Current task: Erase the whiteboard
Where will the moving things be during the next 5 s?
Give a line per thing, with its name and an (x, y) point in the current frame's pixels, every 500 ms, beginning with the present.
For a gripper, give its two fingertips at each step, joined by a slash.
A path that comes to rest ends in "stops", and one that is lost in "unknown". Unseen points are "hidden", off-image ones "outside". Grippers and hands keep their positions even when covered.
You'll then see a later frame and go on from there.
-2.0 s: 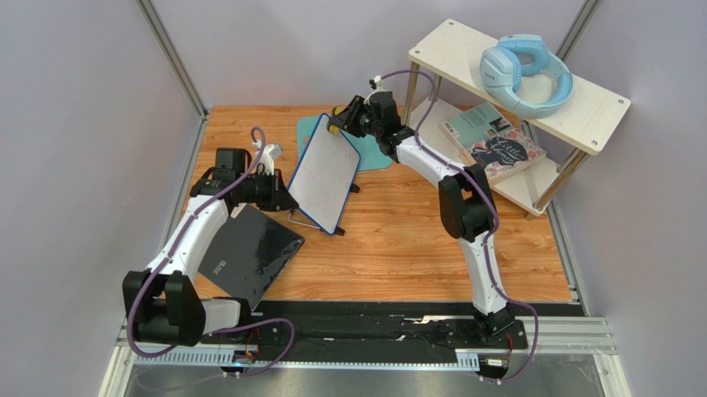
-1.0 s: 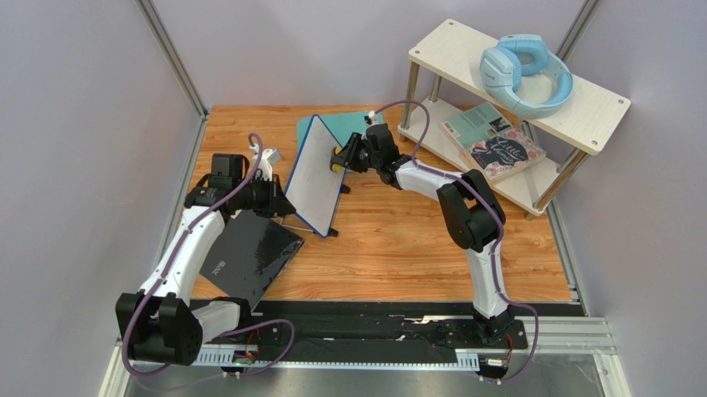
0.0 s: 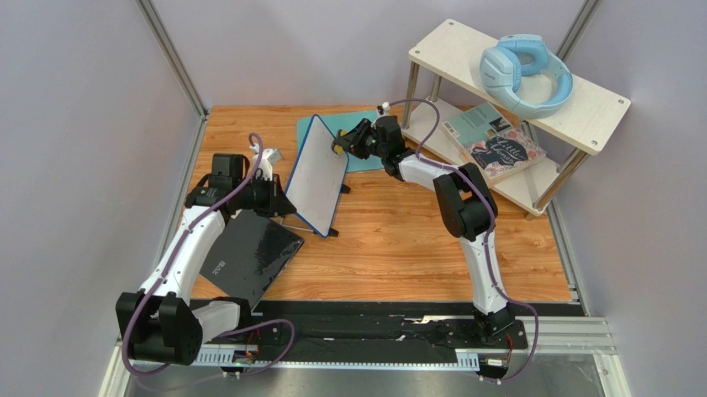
yellow eraser: (338, 142) (341, 152) (337, 160) (316, 164) (302, 171) (298, 194) (307, 205) (322, 199) (327, 188) (311, 159) (313, 148)
robot's right gripper: (336, 141)/(340, 145) (339, 152)/(343, 155) (337, 160)/(341, 163) (310, 165)/(314, 167) (295, 170)/(299, 171) (294, 198)/(298, 200) (298, 209)/(303, 210) (326, 201)/(331, 202) (323, 190)/(329, 191) (305, 157)/(310, 159) (315, 145)/(320, 148)

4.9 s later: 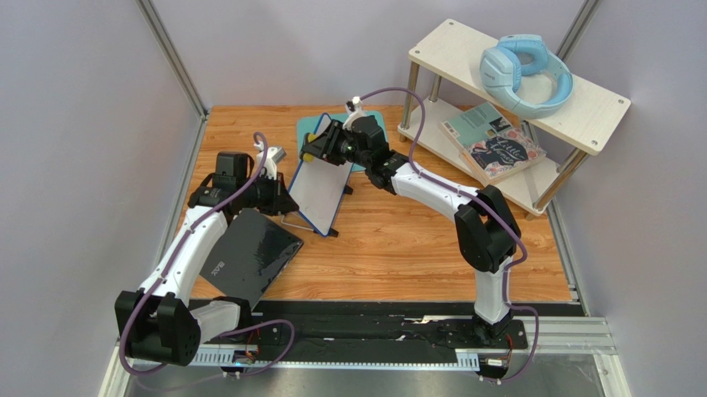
blue-framed whiteboard: (321, 174) (321, 174) (326, 174) (325, 178) (324, 181) (323, 183) (320, 184) (313, 189) stops
yellow eraser: (308, 148) (335, 147) (359, 162) (387, 179) (392, 191) (389, 200) (388, 202) (388, 202) (388, 202) (392, 202) (395, 200)
robot's left gripper: (298, 208)/(298, 208) (299, 208)/(299, 208) (299, 207)/(299, 207) (297, 211)/(297, 211) (296, 215)/(296, 215) (295, 219)/(295, 219) (290, 223)/(292, 223) (281, 229)/(290, 229) (271, 220)/(289, 222) (259, 209)/(281, 211) (257, 216)/(278, 218)
robot's right gripper: (307, 147)/(312, 149) (337, 146)/(342, 149) (354, 170)/(359, 172) (391, 170)/(397, 171) (386, 189)/(414, 192) (382, 192)/(409, 193) (368, 182)/(371, 182) (355, 187)/(358, 187) (352, 191)/(355, 190) (355, 205)/(375, 201) (353, 200)/(373, 188)

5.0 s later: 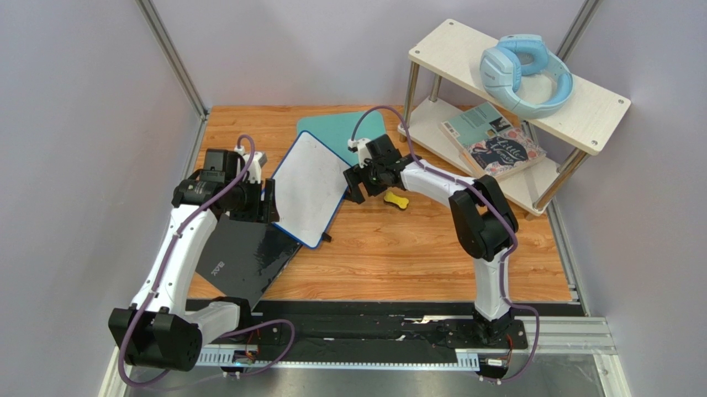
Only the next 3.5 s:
blue-framed whiteboard: (308, 190) (306, 189) (305, 183) (315, 180) (341, 178) (352, 187) stops
yellow eraser: (395, 200) (395, 200) (395, 200) (395, 201) hidden hidden hidden (411, 222)
robot's left gripper: (257, 216)/(278, 218) (257, 216)/(277, 217) (257, 216)/(277, 217) (257, 216)/(278, 217) (260, 215)/(280, 217) (261, 214)/(281, 216) (262, 213)/(282, 215) (265, 204)/(292, 207)
robot's right gripper: (353, 200)/(373, 188) (346, 198)/(357, 191) (347, 197)/(350, 195) (358, 201)/(361, 198) (381, 212)/(384, 210) (375, 231)/(387, 226) (365, 243)/(383, 231) (373, 219)/(402, 205)

